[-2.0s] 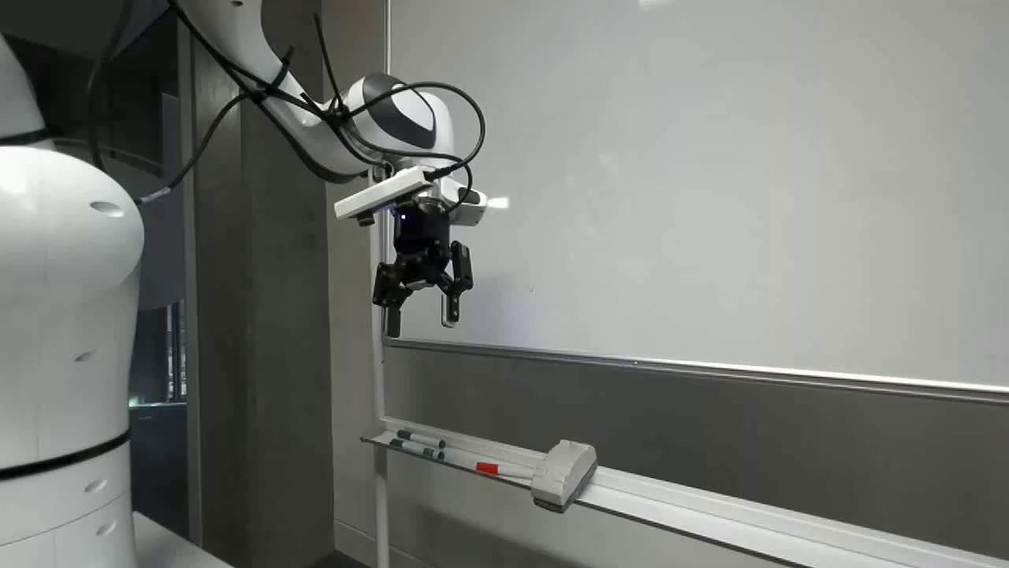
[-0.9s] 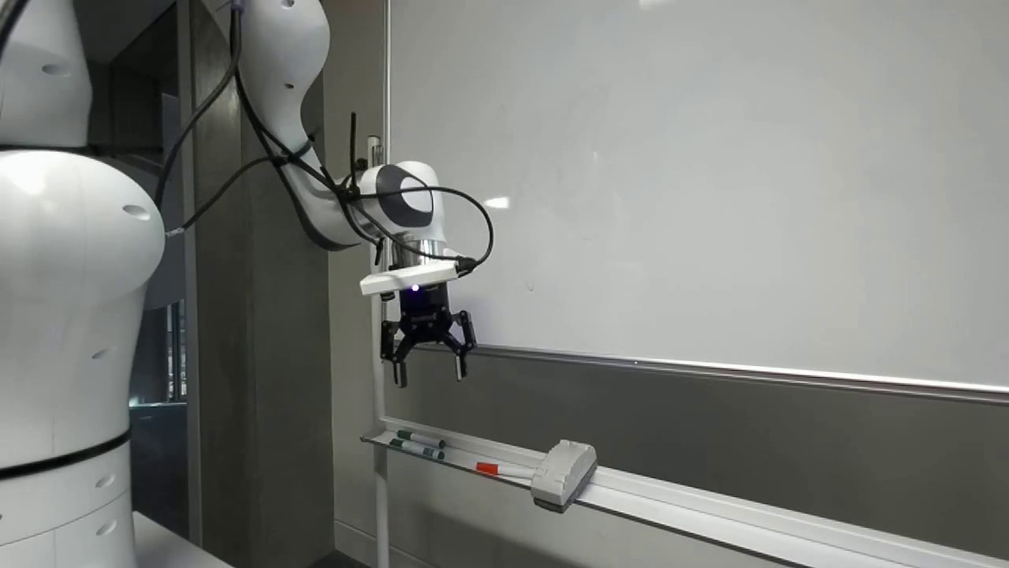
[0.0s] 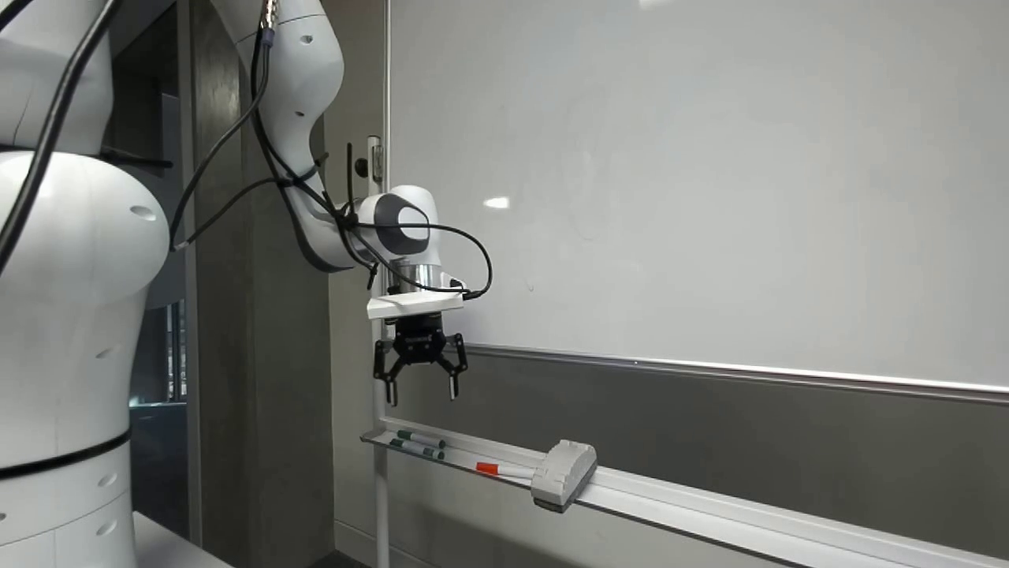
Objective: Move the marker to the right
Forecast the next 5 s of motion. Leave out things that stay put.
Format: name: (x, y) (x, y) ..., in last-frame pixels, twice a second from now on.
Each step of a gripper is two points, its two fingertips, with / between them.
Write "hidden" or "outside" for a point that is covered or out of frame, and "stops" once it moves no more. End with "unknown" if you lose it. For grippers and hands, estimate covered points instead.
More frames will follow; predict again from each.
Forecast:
gripper: (451, 401)/(398, 407) (445, 416)/(397, 413) (447, 420)/(412, 405) (451, 422)/(423, 402) (451, 426)/(424, 405) (471, 461)/(454, 438) (480, 476)/(465, 451) (492, 478)/(478, 454) (512, 482)/(503, 457) (515, 488)/(507, 463) (517, 487)/(510, 474)

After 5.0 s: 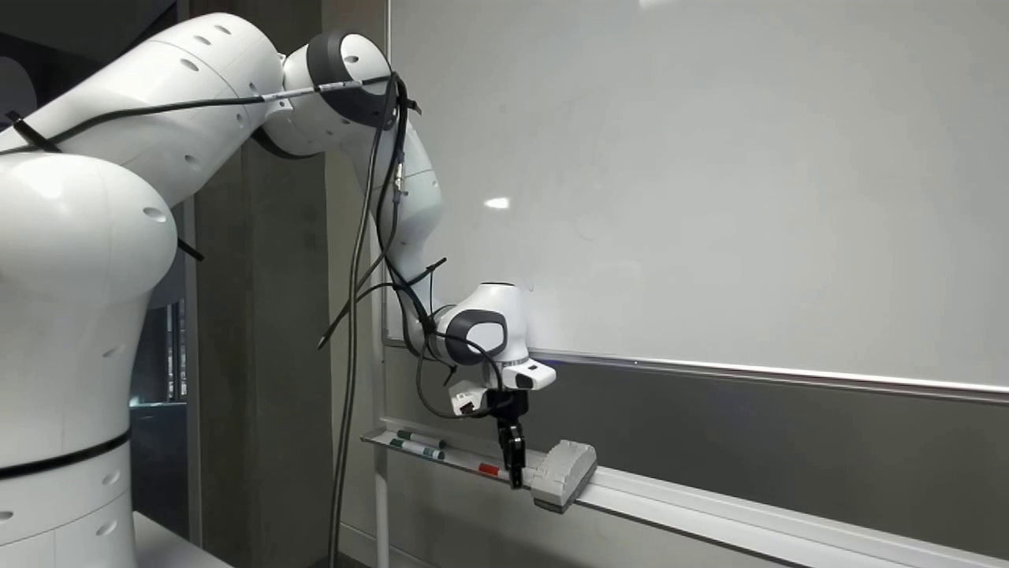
white marker with red cap: (515, 475) (515, 473) (514, 466) (511, 470) (511, 470) (512, 471) (512, 471) (512, 469) (512, 469) (494, 470) (489, 472)
gripper: (517, 487)/(510, 474) (518, 489)/(512, 478) (523, 481)/(510, 461) (513, 480)/(506, 455) (512, 481)/(508, 456) (513, 479)/(512, 468) (513, 478)/(512, 468) (515, 471)/(514, 466) (515, 471)/(514, 466) (496, 473)/(495, 468) (492, 476)/(491, 471)

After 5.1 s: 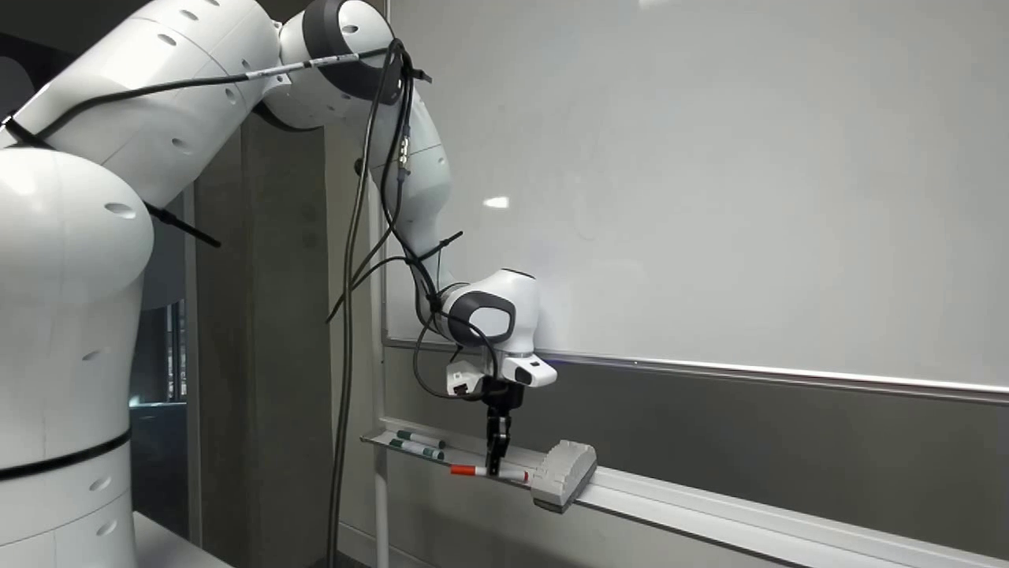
white marker with red cap: (489, 472) (487, 466) (482, 443) (487, 428) (491, 415) (507, 429) (542, 445) (583, 443) (611, 451) (627, 463) (639, 467)
gripper: (492, 476)/(491, 471) (491, 469)/(490, 465) (488, 447)/(486, 443) (491, 428)/(489, 424) (495, 418)/(493, 414) (509, 427)/(508, 423) (539, 457)/(538, 453) (588, 443)/(587, 438) (617, 454)/(617, 449) (627, 469)/(627, 464) (643, 470)/(642, 464)

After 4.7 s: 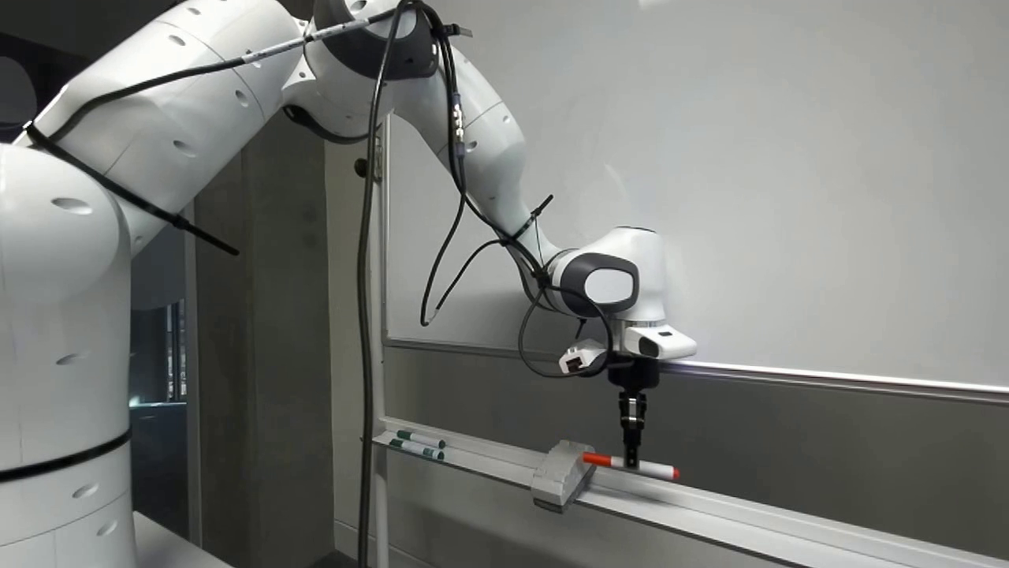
white marker with red cap: (631, 465) (642, 468) (640, 483) (642, 492) (647, 498) (644, 505) stops
gripper: (632, 468)/(632, 463) (645, 471)/(645, 465) (641, 484)/(642, 478) (646, 500)/(647, 493) (650, 503)/(650, 496) (643, 514)/(645, 501) (634, 521)/(639, 489) (607, 492)/(610, 463) (581, 464)/(577, 437) (531, 456)/(514, 430) (537, 455)/(500, 443)

